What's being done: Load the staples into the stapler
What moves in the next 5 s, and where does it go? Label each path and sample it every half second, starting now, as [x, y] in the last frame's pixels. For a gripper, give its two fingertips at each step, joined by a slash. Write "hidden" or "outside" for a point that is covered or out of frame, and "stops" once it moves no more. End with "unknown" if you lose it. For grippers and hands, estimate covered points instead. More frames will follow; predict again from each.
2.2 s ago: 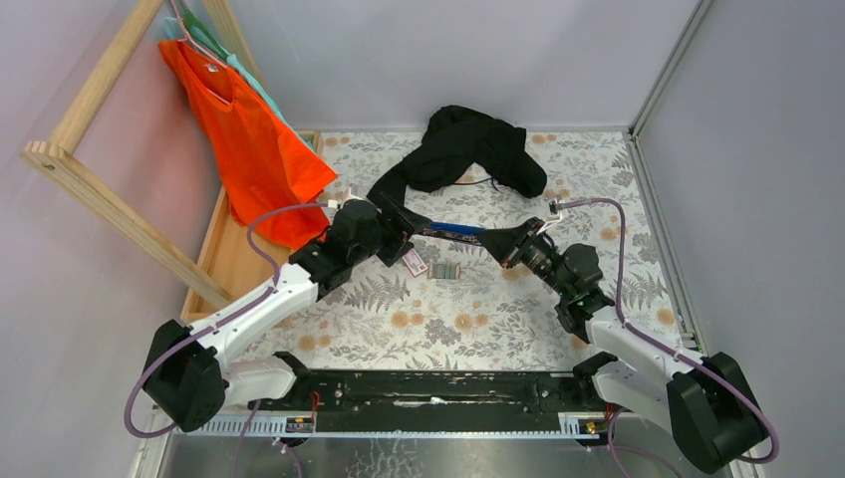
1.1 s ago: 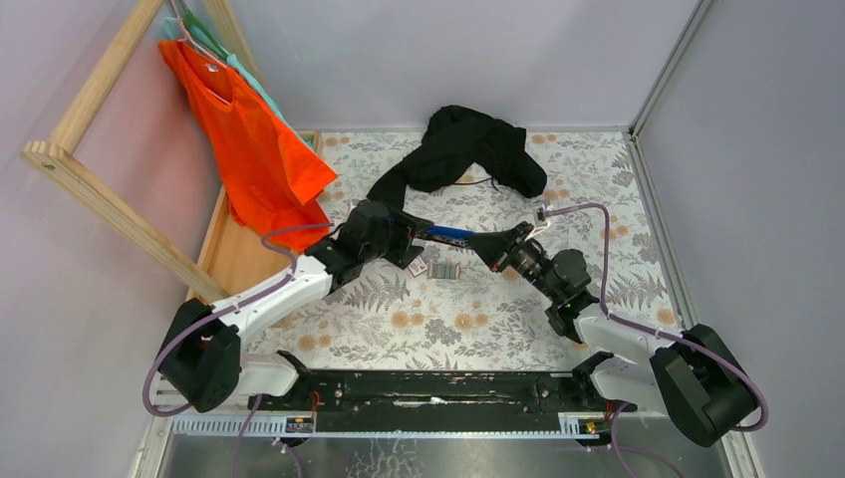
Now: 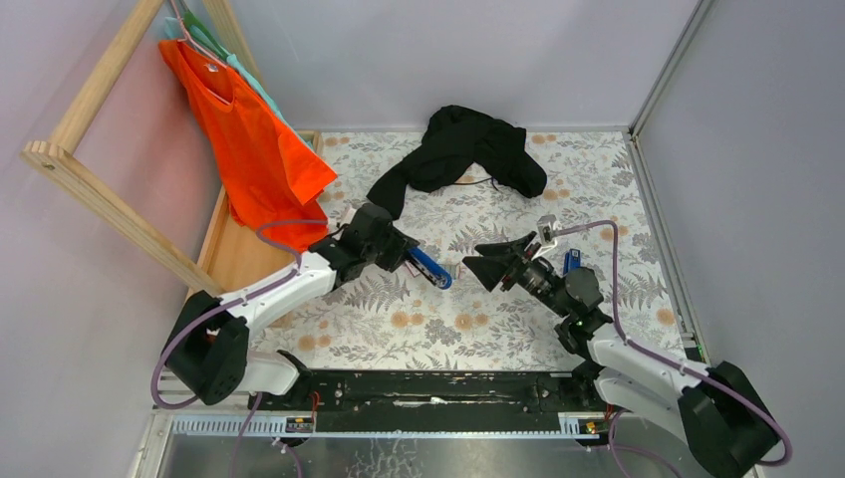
blue stapler: [408, 251] [386, 264] [380, 264] stops
blue stapler: [569, 279] [569, 279] [569, 279] [569, 279] [569, 279] hidden hidden [566, 277] [548, 272] [515, 259] [487, 246]
robot's left gripper: [407, 251]/[414, 240] [379, 266]/[391, 261] [369, 270]/[381, 266] [369, 267]/[381, 264] [366, 264]/[386, 258] [361, 249]/[394, 240] [368, 257]/[398, 253] [375, 251]/[404, 251] [383, 251]/[410, 252] [422, 264]/[447, 264] [449, 269]/[473, 267]
robot's right gripper: [464, 257]/[476, 246] [476, 262]/[496, 253] [485, 264]/[509, 257] [491, 260]/[517, 255] [496, 255]/[524, 251] [517, 249]/[555, 252] [553, 262]/[589, 275] [557, 279]/[579, 286] [549, 281]/[559, 285] [511, 262]/[520, 265] [488, 256]/[495, 257]

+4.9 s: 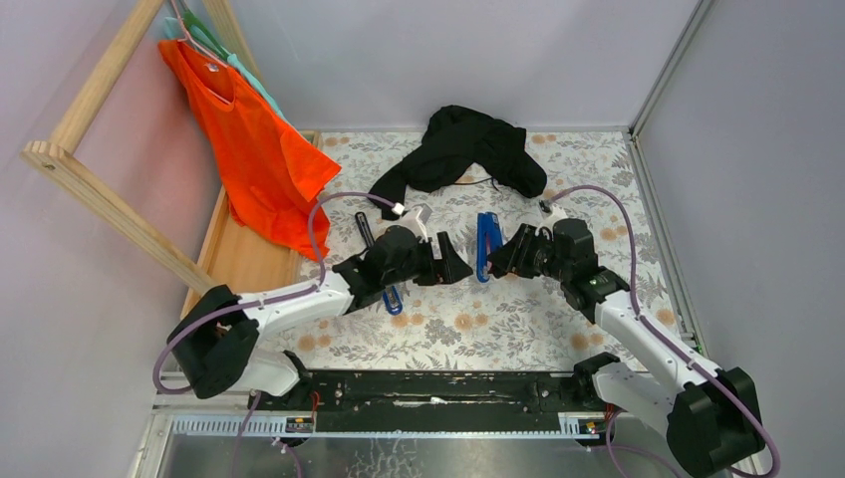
blue stapler: [487, 246] [480, 247] [472, 249] [466, 246] [460, 242] [470, 247] [471, 251] [462, 248] [450, 242] stops
robot's left gripper: [447, 269]/[470, 267] [459, 264]/[476, 262] [471, 261]/[471, 261] [450, 257]/[450, 257] [449, 271]/[449, 271] [466, 289]/[466, 289] [469, 298]/[469, 298] [453, 280]/[453, 280] [456, 272]/[456, 272] stops
robot's right gripper: [489, 256]/[496, 258] [481, 259]/[488, 260] [477, 262]/[484, 262] [478, 240]/[486, 240] [482, 200]/[490, 200] [472, 191]/[480, 193] [467, 178]/[486, 183] [462, 191]/[486, 193] [446, 237]/[466, 236] [443, 239]/[456, 238] [445, 239]/[451, 239]

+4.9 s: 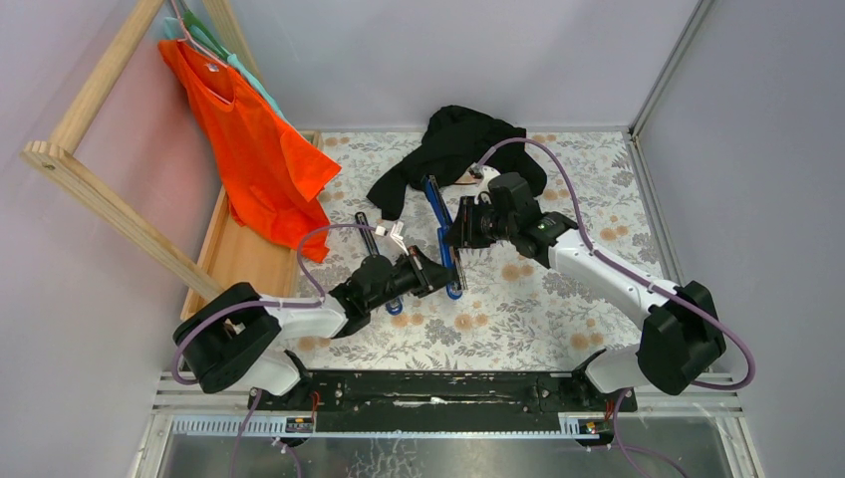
blue stapler: [378, 263] [378, 263] [378, 263] [378, 263] [378, 263] [378, 263] [384, 263] [395, 266] stops
blue stapler: [444, 238] [465, 244] [490, 246] stops
robot's left gripper: [459, 271]/[459, 271] [453, 272]/[463, 267] [413, 265]/[439, 260] [377, 271]/[408, 263] [370, 276]/[401, 268] [371, 285]/[400, 277] [388, 286]/[409, 280] [403, 292]/[422, 288] [399, 298]/[427, 292] [385, 285]/[414, 277] [380, 285]/[409, 278]
robot's right gripper: [445, 239]/[451, 239] [464, 243]/[471, 242] [486, 244]/[494, 242] [488, 253]/[495, 252] [480, 252]/[498, 247] [459, 256]/[476, 251] [452, 257]/[468, 252] [450, 261]/[464, 257] [449, 273]/[460, 270] [462, 269]/[473, 264] [466, 263]/[473, 260]

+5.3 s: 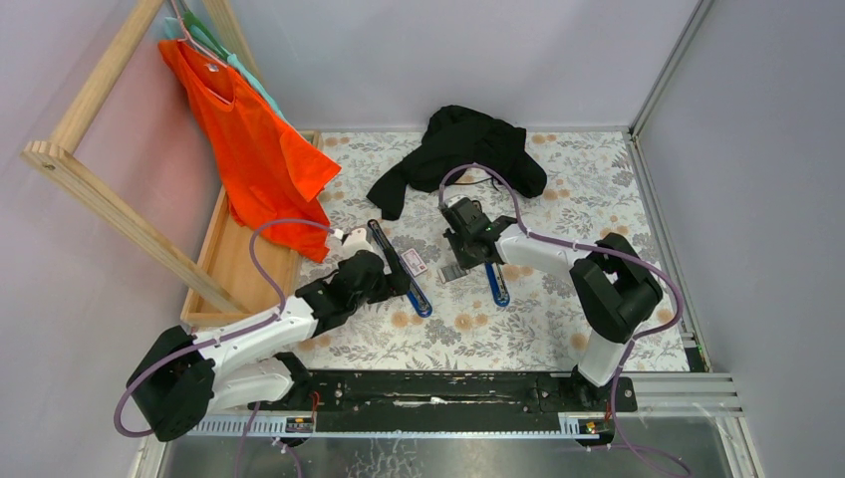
silver staple strip: [458, 269] [458, 269] [458, 269] [455, 260] [452, 250] [443, 245] [433, 240] [430, 240] [429, 241] [428, 242] [431, 249]
robot's left gripper: [379, 285]/[408, 277] [379, 286]/[409, 278] [379, 287]/[409, 279] [378, 286]/[405, 277] [388, 272]/[409, 265] [408, 258]/[419, 256] [423, 251]/[427, 251] [430, 246]/[431, 247] stops
robot's right gripper: [463, 262]/[466, 261] [463, 269]/[464, 268] [462, 268]/[462, 268] [459, 258]/[459, 258] [456, 248]/[456, 248] [441, 244]/[441, 244] [434, 236]/[434, 236] [430, 238]/[430, 238] [429, 239]/[429, 239] [429, 240]/[429, 240] [450, 239]/[453, 234]

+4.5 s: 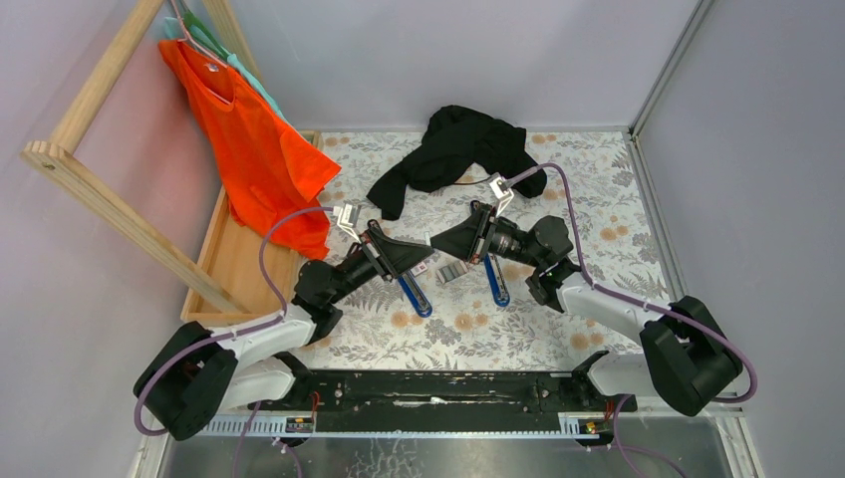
silver staple strip: [428, 242] [431, 250] [435, 259] [438, 268] [438, 269] [438, 271] hidden hidden hidden hidden hidden
robot's left gripper: [432, 244]/[432, 244] [431, 249]/[432, 250] [435, 266]/[436, 268] [437, 272]/[439, 274] [438, 275]/[439, 277] [439, 277]/[440, 279] [426, 270]/[435, 278] [374, 255]/[401, 257] [359, 265]/[388, 258] [357, 271]/[387, 260] [357, 274]/[387, 263]
robot's right gripper: [429, 240]/[429, 240] [450, 240]/[454, 234] [444, 244]/[447, 225] [440, 270]/[437, 253] [439, 275]/[436, 262] [437, 271]/[437, 267] [436, 272]/[435, 269] [426, 283]/[427, 280] [416, 288]/[418, 285] stops

